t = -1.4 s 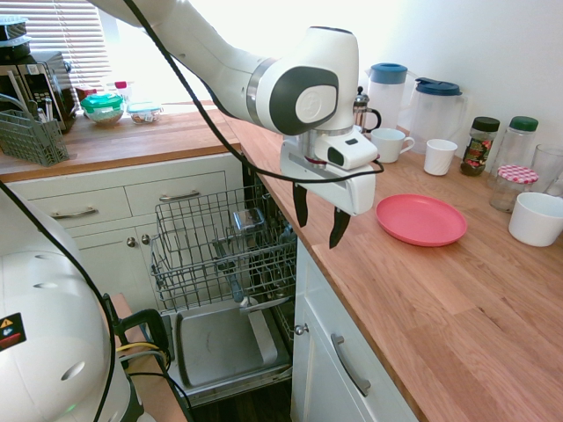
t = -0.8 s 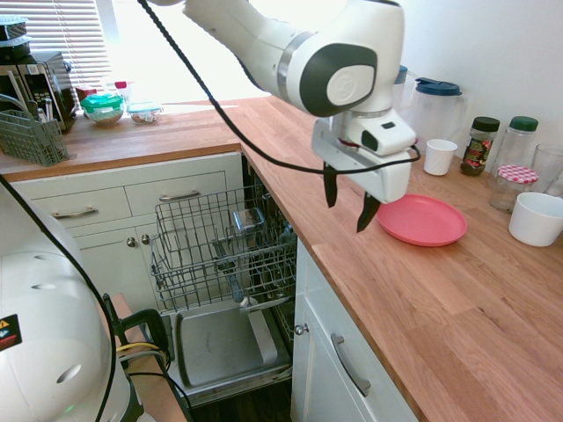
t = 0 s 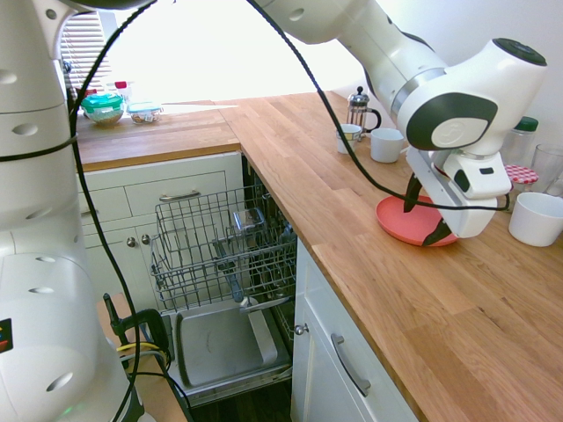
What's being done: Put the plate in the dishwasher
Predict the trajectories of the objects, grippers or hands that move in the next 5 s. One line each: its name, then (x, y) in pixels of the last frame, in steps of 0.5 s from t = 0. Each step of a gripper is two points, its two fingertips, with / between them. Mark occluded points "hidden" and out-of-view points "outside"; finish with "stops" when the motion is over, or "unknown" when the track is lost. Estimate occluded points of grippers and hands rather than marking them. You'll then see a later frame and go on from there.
red plastic plate: (421, 220) (421, 220) (421, 220) (418, 217) (415, 213) (402, 187) (386, 152) (341, 135) (309, 132) (270, 119) (242, 127)
gripper: (428, 244)/(410, 212) (444, 254)/(433, 221) (444, 250)/(433, 217) (439, 246)/(432, 222) (438, 243)/(434, 230) (440, 222)/(440, 222) (424, 157)/(424, 157) (362, 111)/(362, 111) (330, 113)/(330, 113) (276, 88)/(276, 88) (241, 98)/(241, 98)

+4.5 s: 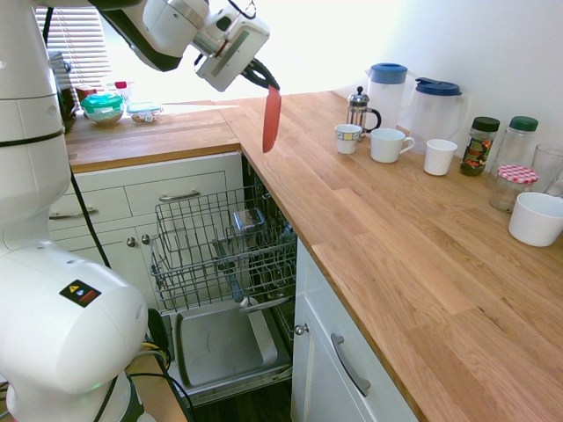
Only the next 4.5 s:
red plastic plate: (272, 119) (242, 127) (237, 140) (223, 174) (216, 194) (213, 205) (210, 213) (208, 219) (206, 223) (205, 228)
gripper: (280, 89)/(280, 89) (241, 97)/(241, 97) (231, 111)/(231, 111) (216, 147)/(216, 147) (212, 166)/(212, 166) (213, 179)/(213, 179) (208, 186)/(208, 186) (209, 195)/(209, 195) (211, 196)/(211, 196) (204, 199)/(202, 200)

